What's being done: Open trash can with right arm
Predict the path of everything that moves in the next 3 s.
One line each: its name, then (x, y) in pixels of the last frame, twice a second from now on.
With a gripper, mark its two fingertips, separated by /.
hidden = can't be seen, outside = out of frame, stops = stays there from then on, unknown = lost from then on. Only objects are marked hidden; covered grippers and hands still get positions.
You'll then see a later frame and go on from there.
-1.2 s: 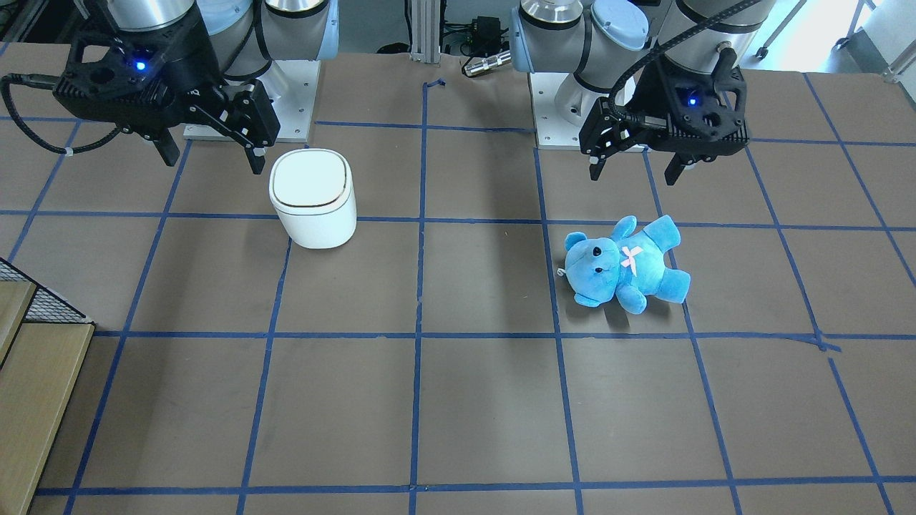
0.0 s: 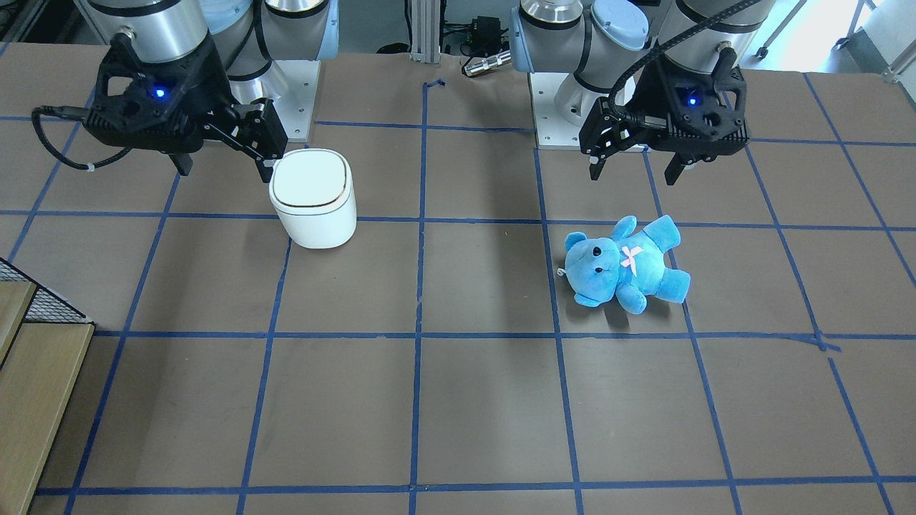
white trash can lid: (309, 176) (309, 176) (310, 177) (310, 177) (313, 173) (317, 166) (321, 160)
robot's right gripper: (264, 177)/(190, 169) (271, 180)/(239, 176) (277, 170)/(277, 170) (290, 178)/(290, 178) (290, 180)/(289, 180) (295, 178)/(241, 173) (271, 170)/(196, 162)

